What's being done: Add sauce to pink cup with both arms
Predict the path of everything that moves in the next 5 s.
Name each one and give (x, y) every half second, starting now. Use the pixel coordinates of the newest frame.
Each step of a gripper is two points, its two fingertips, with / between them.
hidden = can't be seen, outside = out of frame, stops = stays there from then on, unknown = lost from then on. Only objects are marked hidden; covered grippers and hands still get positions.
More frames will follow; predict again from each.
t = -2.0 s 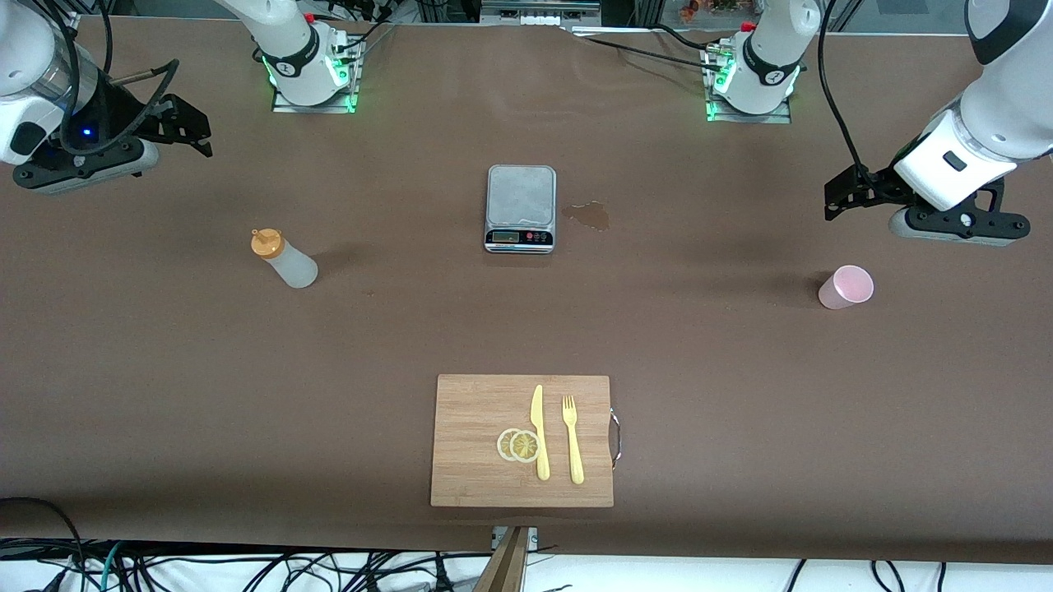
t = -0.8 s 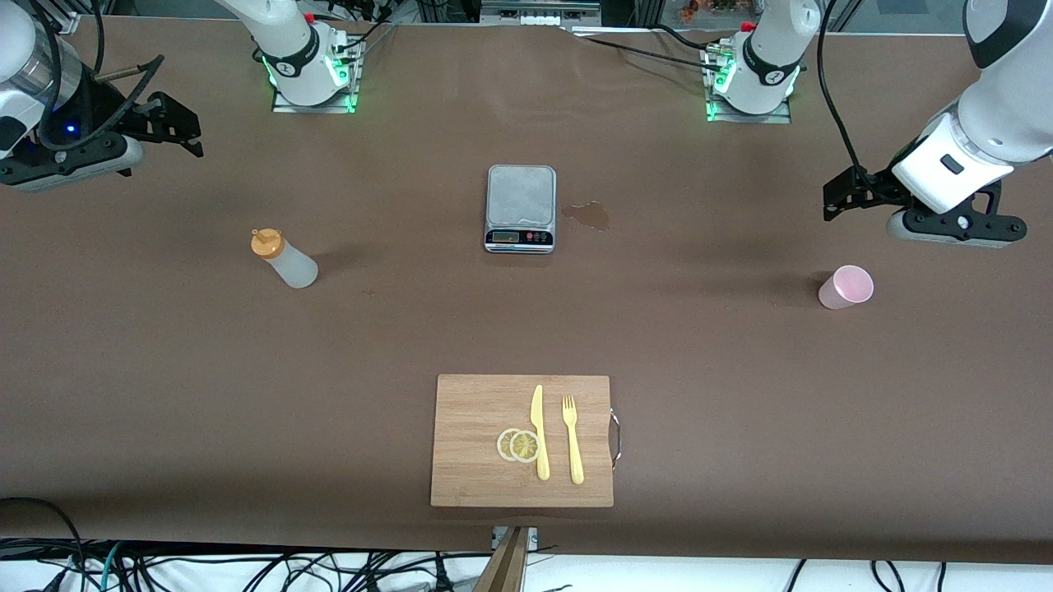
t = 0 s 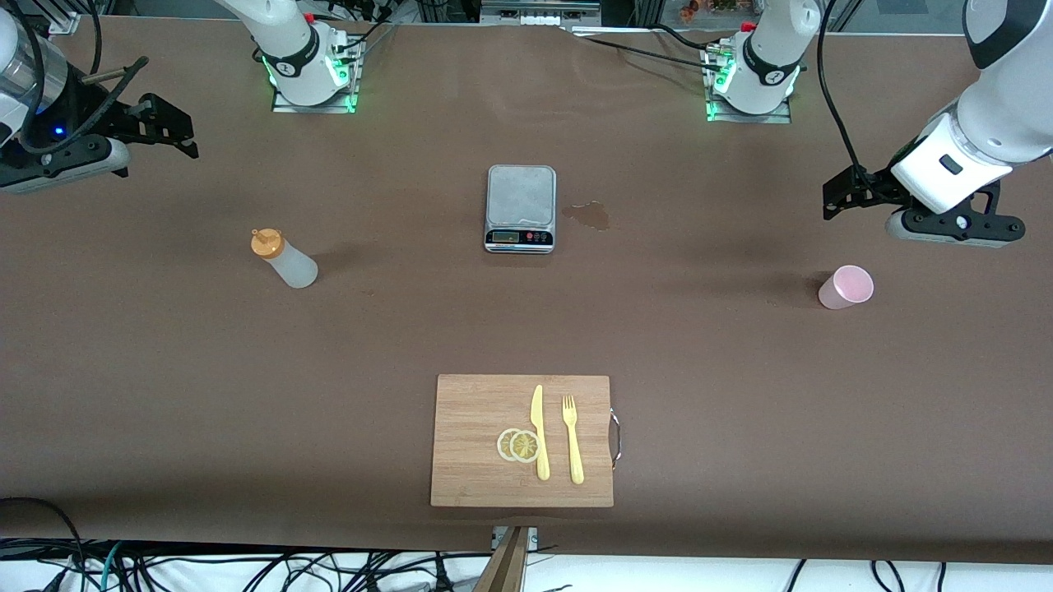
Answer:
pink cup: (846, 288) (846, 288) (846, 288) (846, 288) (846, 288) (846, 288) (846, 288) (827, 282) (794, 271) (705, 246) (597, 213)
robot's left gripper: (828, 213)/(891, 219) (828, 213)/(891, 219) (827, 215)/(889, 220) (828, 217)/(888, 222) (887, 233)/(943, 241) (873, 282)/(922, 293) (848, 288)/(887, 298) (862, 294)/(868, 296) (846, 281)/(848, 282) (721, 253)/(723, 254) (585, 207)/(587, 207)
robot's right gripper: (129, 172)/(194, 154) (130, 172)/(194, 154) (133, 174)/(197, 156) (135, 175)/(198, 158) (139, 180)/(202, 162) (143, 181)/(206, 163) (147, 181)/(209, 163) (151, 180)/(213, 162) (164, 176)/(227, 155) (158, 171)/(222, 150) (167, 173)/(230, 151)

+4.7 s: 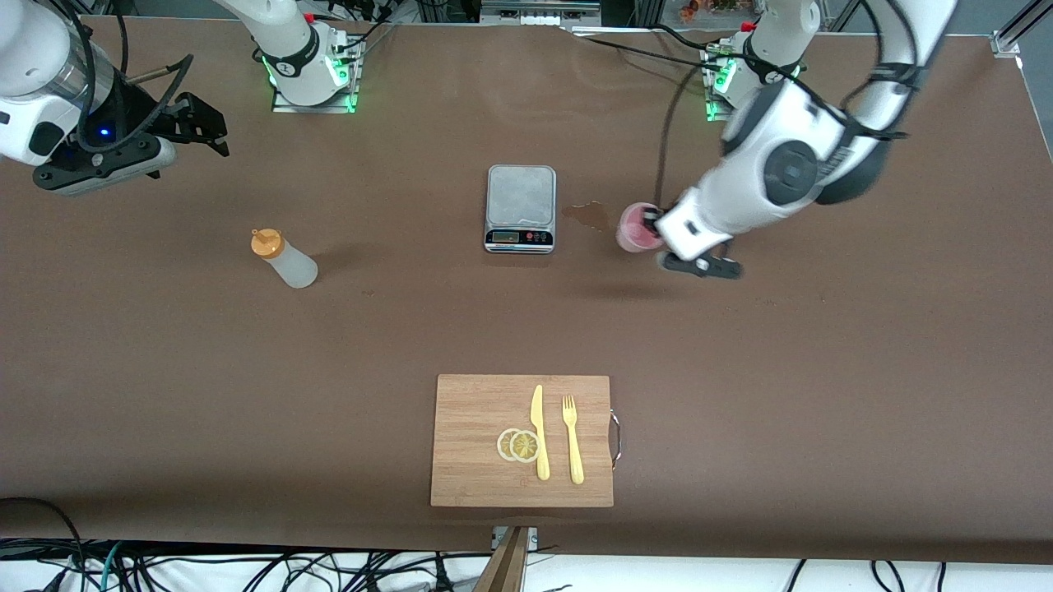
pink cup: (640, 227) (557, 200) (531, 190) stops
robot's left gripper: (657, 231)/(660, 231) (563, 198)/(564, 198) (542, 191)/(544, 191) (529, 195)/(558, 195) (581, 197)/(633, 194) (686, 235)/(743, 240) (790, 241)/(853, 252) (843, 219)/(908, 223) stops
robot's right gripper: (160, 173)/(224, 152) (166, 173)/(229, 152) (159, 176)/(222, 156) (149, 177)/(212, 158) (158, 176)/(219, 155) (159, 177)/(219, 153) (151, 177)/(207, 146) (160, 180)/(207, 140) (152, 207)/(173, 152) (170, 238)/(171, 184) (207, 259)/(201, 212)

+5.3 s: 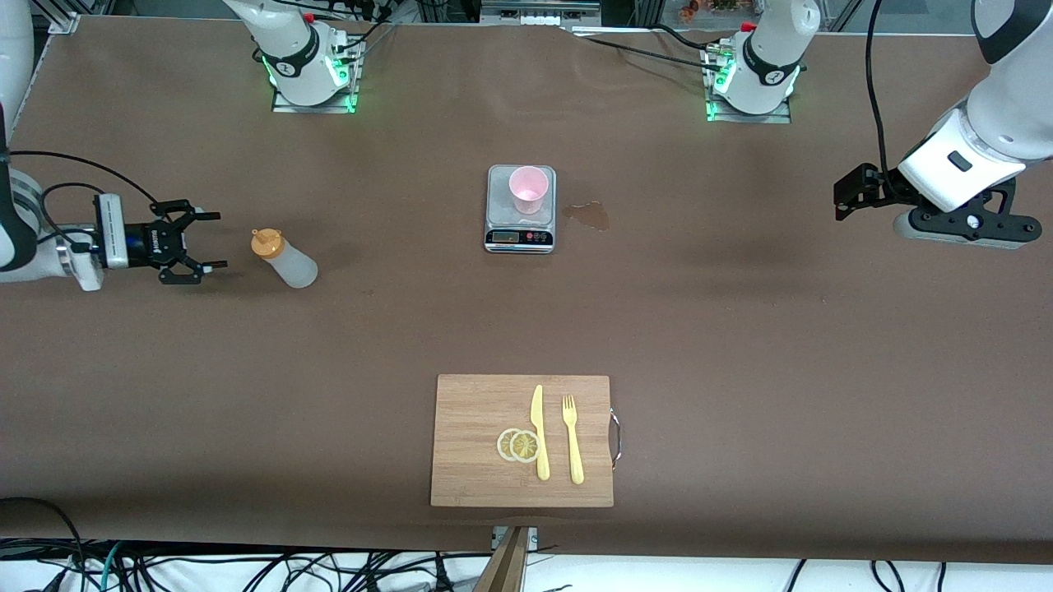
sauce bottle with orange cap: (286, 260) (286, 260) (286, 260) (287, 261) (288, 263) (289, 265) (287, 267) (291, 271) (313, 267) (363, 242) (399, 225)
robot's left gripper: (841, 213)/(907, 221) (844, 217)/(910, 224) (855, 219)/(922, 225) (856, 219)/(922, 225) (861, 230)/(929, 236) (861, 225)/(929, 230) stops
robot's right gripper: (228, 261)/(221, 217) (254, 265)/(248, 224) (280, 272)/(273, 232) (293, 278)/(287, 238) (303, 280)/(297, 240) (311, 273)/(306, 244) (308, 265)/(306, 253) (312, 270)/(310, 260) (343, 268)/(341, 258) (391, 250)/(389, 240) (422, 234)/(420, 224)

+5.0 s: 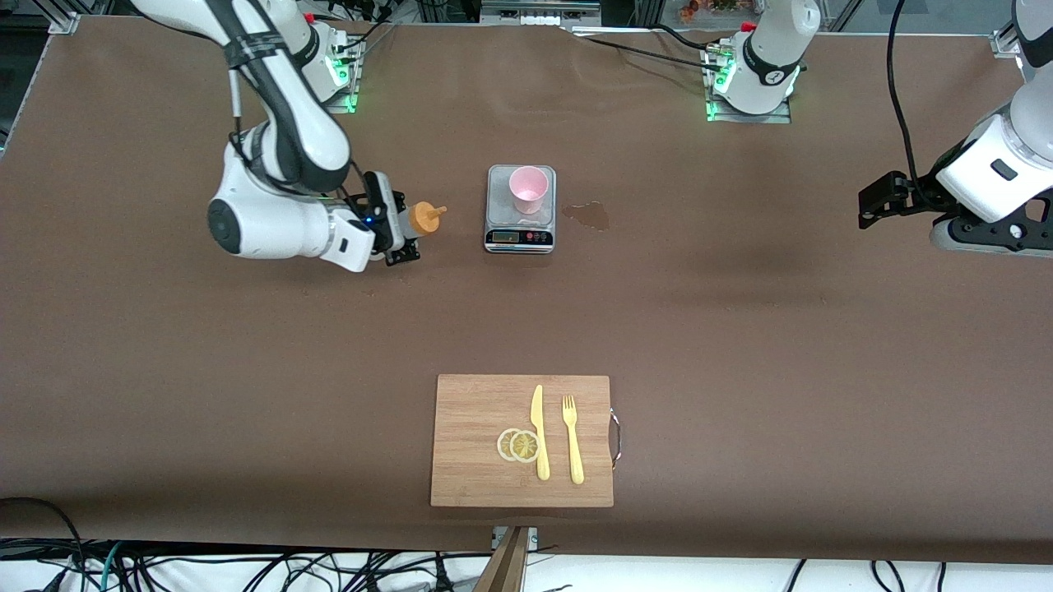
sauce bottle with orange cap: (401, 224) (429, 201) (441, 188) (446, 176) (451, 169) (456, 166) (461, 167) stops
robot's right gripper: (422, 233)/(420, 223) (442, 210)/(441, 200) (452, 196)/(452, 186) (450, 182)/(449, 173) (454, 175)/(454, 166) (455, 173)/(456, 163) (462, 177)/(463, 168) stops

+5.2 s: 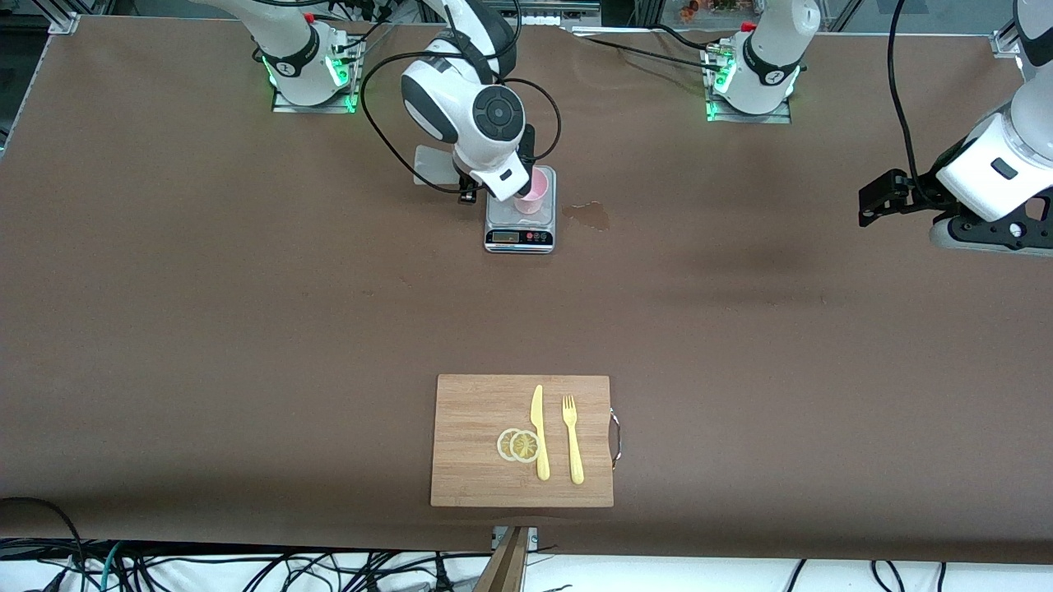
sauce bottle with orange cap: (467, 171) (456, 175) (423, 192) (354, 214) (325, 228) (310, 239) (307, 244) stops
robot's right gripper: (464, 182)/(464, 173) (460, 183)/(461, 174) (435, 194)/(435, 184) (381, 223)/(379, 212) (321, 238)/(317, 229) (325, 235)/(321, 227) (341, 236)/(336, 225) (338, 256)/(322, 218) (301, 261)/(284, 224) (256, 266)/(238, 230) (209, 261)/(191, 212)

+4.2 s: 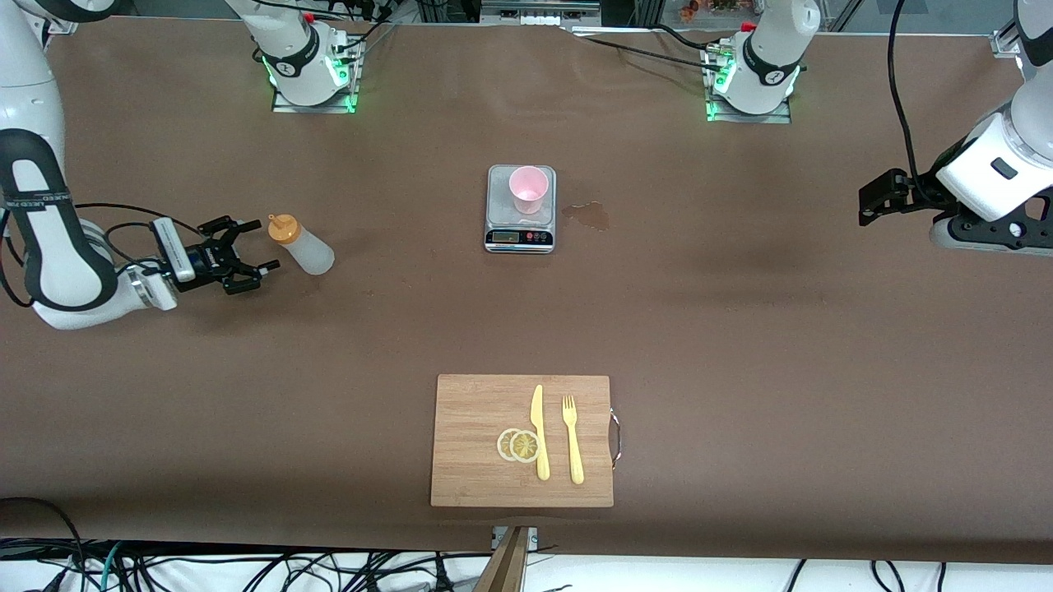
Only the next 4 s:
robot's left gripper: (864, 218)/(932, 224) (864, 218)/(932, 224) (864, 218)/(932, 224) (864, 218)/(932, 224) (866, 218)/(933, 223) (869, 218)/(937, 223) (865, 222)/(932, 227) (829, 232)/(893, 241) (819, 235)/(883, 245)
robot's right gripper: (278, 260)/(260, 224) (231, 266)/(211, 226) (199, 255)/(190, 200) (163, 218)/(196, 166) (125, 185)/(186, 161) (99, 166)/(168, 155) (99, 156)/(168, 147) stops

